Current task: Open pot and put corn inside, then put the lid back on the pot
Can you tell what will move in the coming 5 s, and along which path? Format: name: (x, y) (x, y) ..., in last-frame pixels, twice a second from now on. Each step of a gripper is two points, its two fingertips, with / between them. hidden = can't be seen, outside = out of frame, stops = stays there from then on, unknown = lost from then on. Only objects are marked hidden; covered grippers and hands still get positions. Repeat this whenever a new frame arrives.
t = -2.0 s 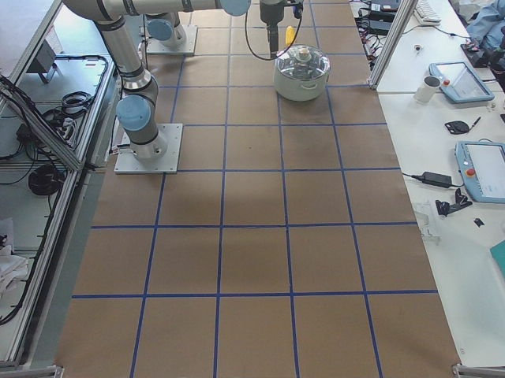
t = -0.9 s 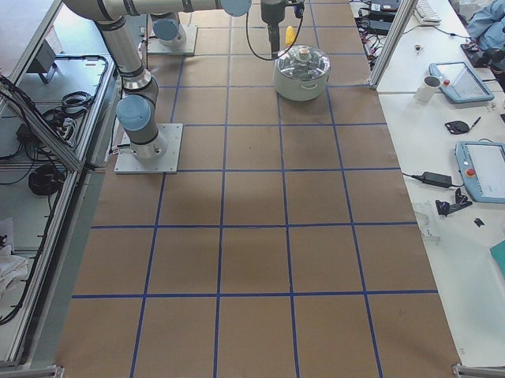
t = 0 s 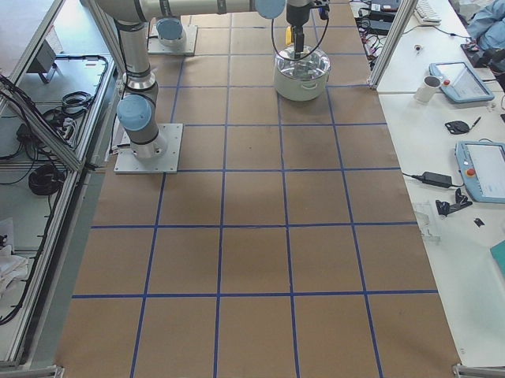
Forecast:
glass pot lid: (302, 62) (302, 62) (302, 62) (302, 62) (302, 62) (302, 60) (302, 55) (302, 51) (291, 54) (278, 57) (269, 60)
yellow corn cob: (290, 35) (290, 35) (290, 35) (290, 35) (290, 35) (290, 35) (290, 35) (290, 35) (293, 25) (298, 17) (311, 17)
robot's left gripper: outside (292, 1)/(279, 7) (292, 18)/(277, 20) (294, 27)/(279, 28) (300, 32)/(284, 32) (301, 36)/(285, 37) (298, 40)/(283, 40) (294, 43)/(286, 43) (296, 34)/(288, 34) (300, 14)/(293, 15) (312, 19)/(305, 22)
robot's right gripper: (294, 44)/(297, 59) (308, 42)/(311, 56) (307, 45)/(308, 58) (307, 49)/(308, 62) (306, 50)/(308, 62) (305, 54)/(307, 61) (308, 50)/(309, 57) (306, 40)/(308, 48) (298, 42)/(300, 50) (281, 46)/(282, 55) (274, 48)/(275, 57)

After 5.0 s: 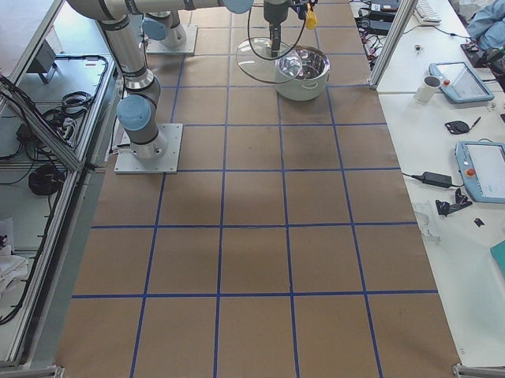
glass pot lid: (269, 60) (270, 60) (272, 60) (273, 60) (273, 60) (277, 60) (286, 58) (296, 55) (302, 55) (302, 57) (302, 60)
yellow corn cob: (311, 17) (310, 33) (308, 48) (307, 63) (306, 70) stops
robot's left gripper: (312, 20)/(305, 23) (314, 44)/(307, 48) (311, 57)/(305, 60) (310, 64)/(303, 67) (315, 56)/(299, 63) (313, 33)/(298, 41) outside/(297, 7) outside outside outside outside
robot's right gripper: (274, 48)/(275, 57) (272, 48)/(273, 57) (274, 48)/(275, 57) (277, 47)/(279, 56) (277, 48)/(279, 56) (280, 47)/(281, 56) (293, 44)/(295, 51) (304, 40)/(306, 48) (304, 47)/(305, 54) stops

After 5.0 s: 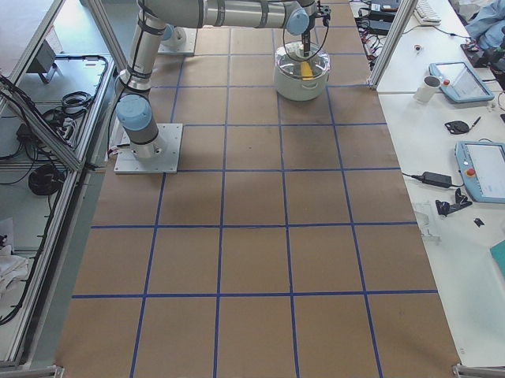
robot's right gripper: (306, 50)/(307, 58) (306, 52)/(307, 59) (306, 53)/(307, 60) (306, 53)/(307, 60) (306, 53)/(307, 60) (306, 54)/(307, 61) (305, 55)/(306, 62) (305, 51)/(307, 62) (299, 43)/(303, 57) (279, 45)/(282, 59) (264, 39)/(265, 53)

